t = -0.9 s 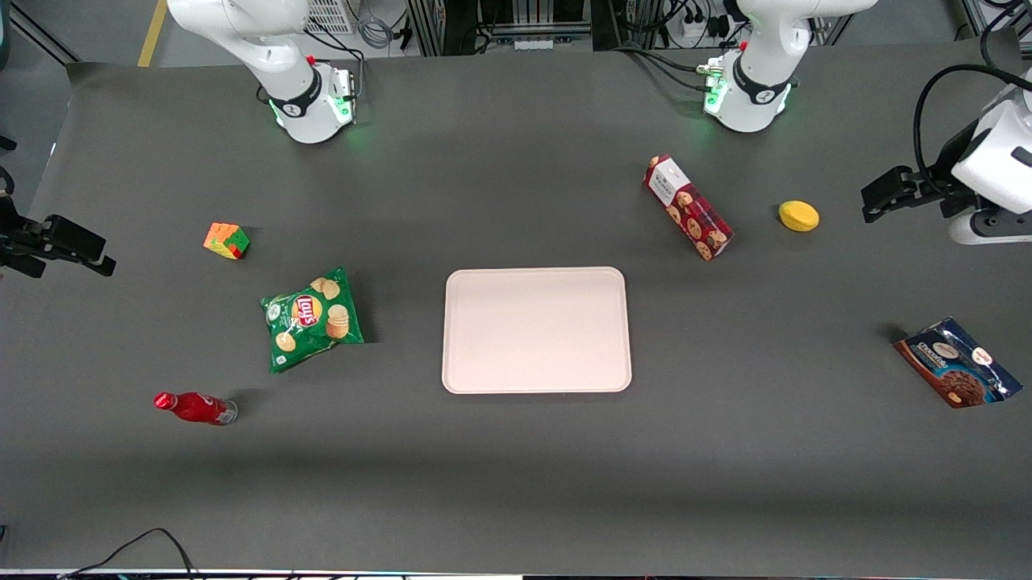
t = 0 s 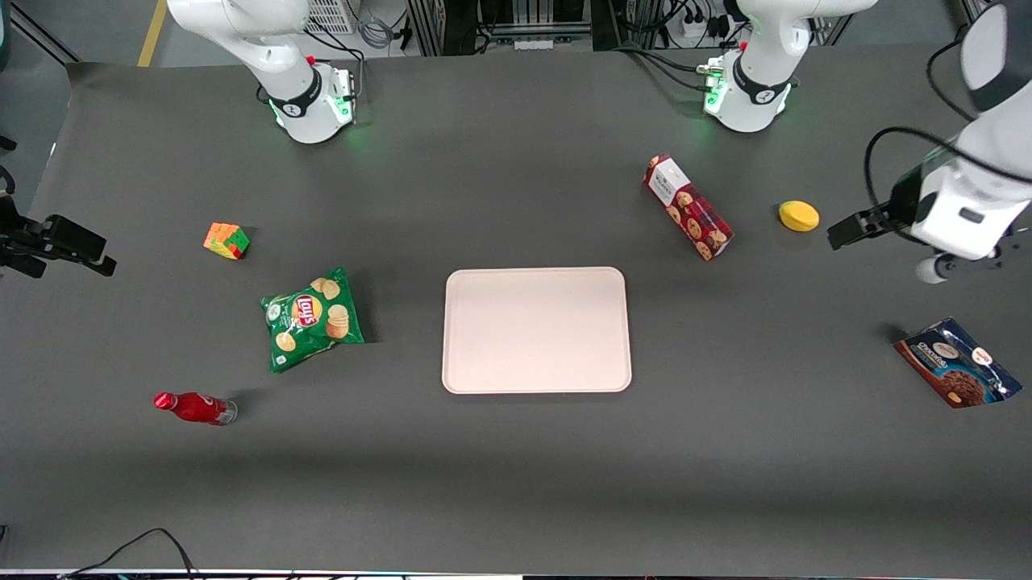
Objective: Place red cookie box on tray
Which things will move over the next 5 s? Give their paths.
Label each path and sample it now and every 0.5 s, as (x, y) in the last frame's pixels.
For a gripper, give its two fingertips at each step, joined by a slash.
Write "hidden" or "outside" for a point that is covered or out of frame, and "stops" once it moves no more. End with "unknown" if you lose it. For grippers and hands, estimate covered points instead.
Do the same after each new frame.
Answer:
red cookie box: (689, 206) (689, 206) (689, 206) (689, 206) (689, 206) (689, 206) (689, 206) (688, 206) (684, 214) (679, 221) (662, 256)
right gripper: (926, 266)/(967, 258) (839, 252)/(874, 240) (769, 228)/(798, 213) (723, 220)/(750, 204) (686, 217)/(712, 200) (680, 216)/(706, 198) (679, 214)/(703, 198) (680, 214)/(701, 200) (676, 221)/(698, 206) (672, 227)/(695, 213) (654, 260)/(680, 250)

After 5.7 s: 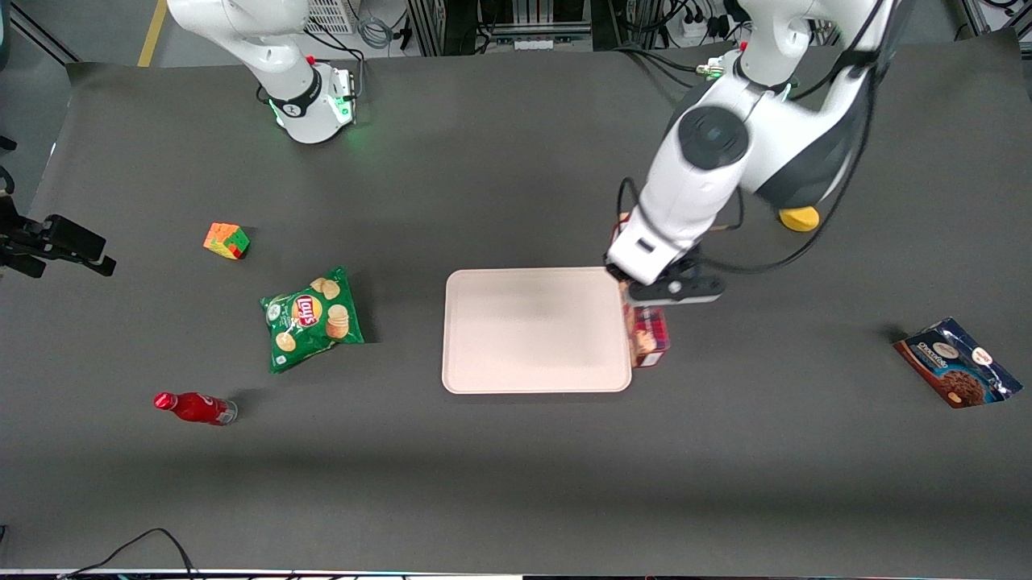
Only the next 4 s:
red cookie box: (639, 304) (621, 318) (604, 331) stops
right gripper: (629, 306)/(658, 301) (612, 321)/(638, 318) (594, 336)/(617, 334) (597, 338)/(621, 337) (599, 337)/(624, 336) (599, 335)/(623, 333) (598, 335)/(632, 333) (634, 346)/(672, 343) (740, 343)/(780, 338)

